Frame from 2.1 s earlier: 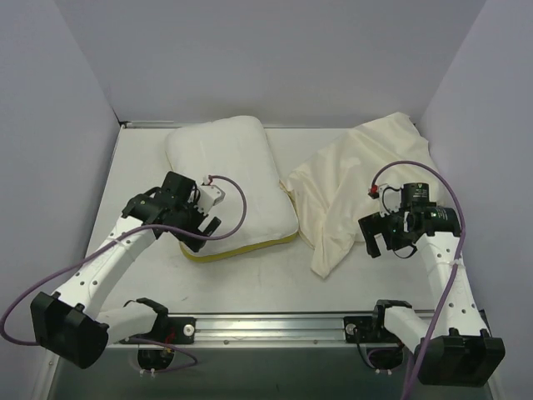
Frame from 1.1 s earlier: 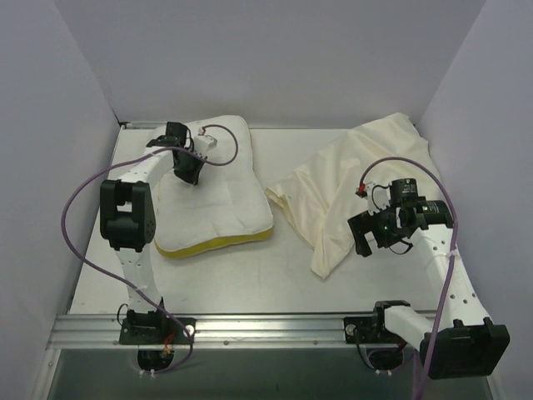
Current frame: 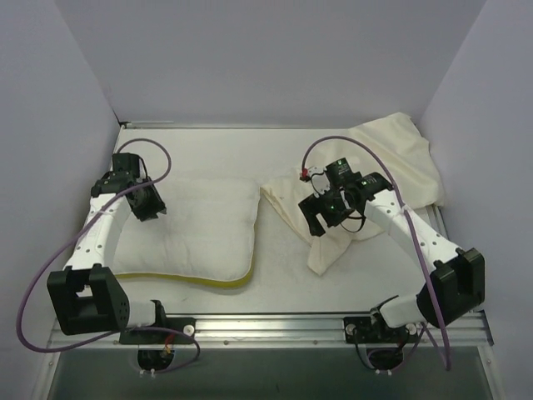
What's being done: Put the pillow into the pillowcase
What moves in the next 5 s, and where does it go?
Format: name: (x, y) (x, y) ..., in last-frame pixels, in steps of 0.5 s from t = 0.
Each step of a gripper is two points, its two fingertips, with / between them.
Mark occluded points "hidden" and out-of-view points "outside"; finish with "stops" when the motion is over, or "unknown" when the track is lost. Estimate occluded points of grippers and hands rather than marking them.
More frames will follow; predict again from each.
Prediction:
cream pillowcase: (362, 183) (362, 183) (362, 183) (356, 176) (357, 174) (355, 175) (356, 179) (361, 192) (361, 191) (357, 190) (356, 189)
robot's left gripper: (157, 216)/(165, 212) (168, 210)/(187, 208) (169, 208)/(188, 209) (166, 212)/(184, 211) (171, 210)/(187, 210) (172, 210)/(188, 210) (170, 208)/(187, 209) (171, 209)/(187, 211) stops
robot's right gripper: (312, 232)/(331, 219) (302, 226)/(314, 215) (291, 224)/(300, 216) (287, 206)/(289, 205) (291, 177)/(308, 170) (329, 223)/(340, 217) (369, 205)/(371, 204) (366, 234)/(382, 220) (315, 245)/(324, 234) (306, 223)/(307, 222) (292, 225)/(310, 213)

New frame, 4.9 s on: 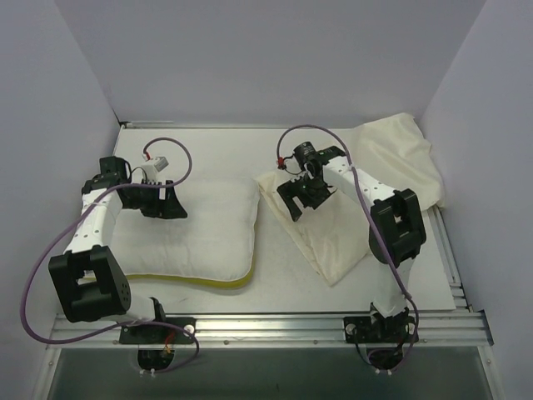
white pillow with yellow edge: (173, 229) (173, 229) (173, 229) (173, 229) (168, 231) (163, 228) (176, 246) (200, 255) (215, 247) (221, 233) (224, 226)
cream pillowcase: (356, 189) (356, 189) (360, 189) (362, 192) (358, 196) (359, 196) (359, 196) (359, 197) (360, 200) (360, 199) (355, 194)
robot's left gripper: (172, 212)/(187, 214) (171, 211)/(188, 214) (193, 203)/(205, 223) (223, 216)/(226, 240) (213, 220)/(216, 245) (209, 232)/(209, 232) (214, 250)/(214, 250) (241, 265)/(241, 265) (267, 243)/(267, 243) (266, 206)/(266, 206) (258, 205)/(270, 222)
robot's right gripper: (294, 220)/(313, 209) (297, 226)/(307, 220) (303, 218)/(305, 217) (309, 211)/(312, 210) (304, 222)/(306, 222) (310, 208)/(312, 207) (303, 205)/(305, 204) (303, 204)/(305, 204) (297, 220)/(298, 220) stops

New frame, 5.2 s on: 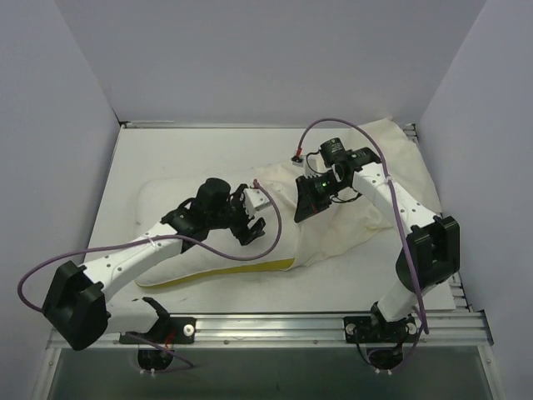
white pillow with yellow edge: (225, 224) (228, 225) (230, 228) (229, 232) (229, 233) (228, 233) (233, 237) (242, 231) (240, 230) (239, 228) (238, 223)
cream pillowcase: (354, 193) (351, 193) (347, 196) (344, 202) (343, 203) (343, 203) (343, 206) (335, 197) (330, 193) (323, 186) (313, 176)
robot's left gripper: (255, 211)/(265, 233) (251, 263)/(251, 264) (267, 246)/(267, 248) (238, 232)/(244, 261) (203, 183)/(218, 201) (192, 186)/(209, 197) (226, 197)/(226, 197) (224, 190)/(225, 190) (225, 217)/(232, 245) (229, 261)/(232, 289) (235, 263)/(236, 269)
robot's right gripper: (295, 221)/(296, 220) (278, 225)/(280, 224) (255, 215)/(257, 215) (271, 212)/(286, 210) (259, 155)/(282, 148) (258, 168)/(262, 167) (246, 180)/(248, 179) (223, 175)/(234, 173) (290, 220)/(305, 212) (289, 287)/(303, 270) (292, 243)/(294, 242)

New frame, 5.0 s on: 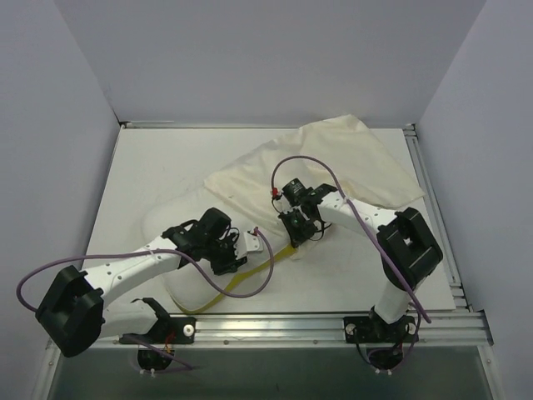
white pillow with yellow edge: (238, 225) (241, 203) (248, 193) (254, 202) (265, 218) (280, 226) (280, 227) (280, 228) (287, 228) (299, 228) (305, 232)
cream pillowcase: (315, 177) (297, 168) (308, 167) (318, 174) (332, 192) (346, 193) (346, 193) (346, 193) (342, 193) (333, 195) (336, 199)
robot's left gripper: (235, 262)/(236, 271) (240, 229)/(240, 229) (259, 208)/(263, 211) (172, 187)/(193, 198) (187, 213)/(194, 218) (211, 215)/(212, 217) (211, 219)/(211, 220) (211, 219)/(212, 220) (223, 219)/(224, 221) (226, 214)/(232, 230) (260, 264)/(258, 295)
robot's right gripper: (293, 246)/(296, 245) (275, 223)/(277, 221) (279, 199)/(281, 199) (291, 233)/(293, 232) (270, 201)/(282, 192) (247, 174)/(267, 164) (241, 172)/(261, 162) (242, 177)/(249, 173) (227, 186)/(229, 185) (203, 195)/(215, 194) (307, 209)/(324, 205)

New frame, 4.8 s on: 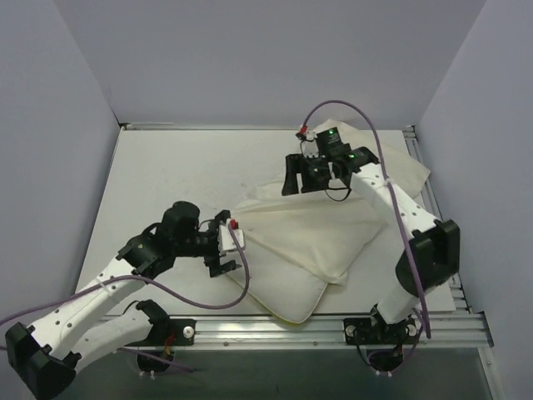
white pillow with yellow edge: (305, 233) (304, 231) (288, 202) (285, 202) (299, 187) (334, 181) (338, 187) stops
cream pillowcase: (339, 201) (331, 196) (307, 173) (300, 173) (309, 172) (344, 173) (346, 179) stops
robot's left gripper: (239, 232)/(242, 264) (275, 280)/(272, 308) (270, 259)/(271, 261) (270, 262)/(270, 263) (271, 244)/(272, 246) (285, 214)/(298, 227) (224, 203)/(234, 217) (250, 208)/(253, 216) (263, 204)/(265, 209) (263, 204)/(265, 207) (261, 209)/(261, 209)
robot's right gripper: (283, 193)/(301, 190) (313, 230)/(329, 227) (330, 216)/(350, 209) (335, 248)/(349, 233) (330, 247)/(331, 245) (349, 249)/(350, 247) (379, 245)/(380, 244) stops

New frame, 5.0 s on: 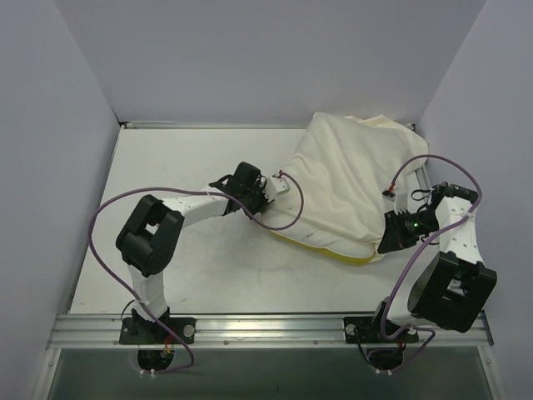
white pillow with yellow edge: (338, 189) (312, 169) hidden hidden hidden hidden hidden hidden hidden hidden hidden
cream pillowcase: (346, 182) (316, 166) (297, 161) (284, 156) (288, 151) (264, 138) (229, 101) (222, 197) (220, 202) (224, 195) (239, 204)
robot's left gripper: (262, 209)/(262, 209) (228, 138)/(228, 138) (186, 80)/(186, 80) (127, 41)/(127, 41) (145, 37)/(145, 37) (152, 5)/(152, 5) outside (160, 205)/(160, 205) (186, 229)/(186, 229) (247, 244)/(247, 244) (304, 216)/(309, 244)
robot's right gripper: (378, 250)/(380, 249) (395, 185)/(398, 184) (416, 145)/(420, 144) (442, 97)/(448, 95) (439, 68)/(443, 66) (348, 43)/(351, 43) (352, 42)/(355, 40) (340, 193)/(342, 192) (337, 170)/(339, 169) (348, 152)/(350, 151) (386, 149)/(410, 148)

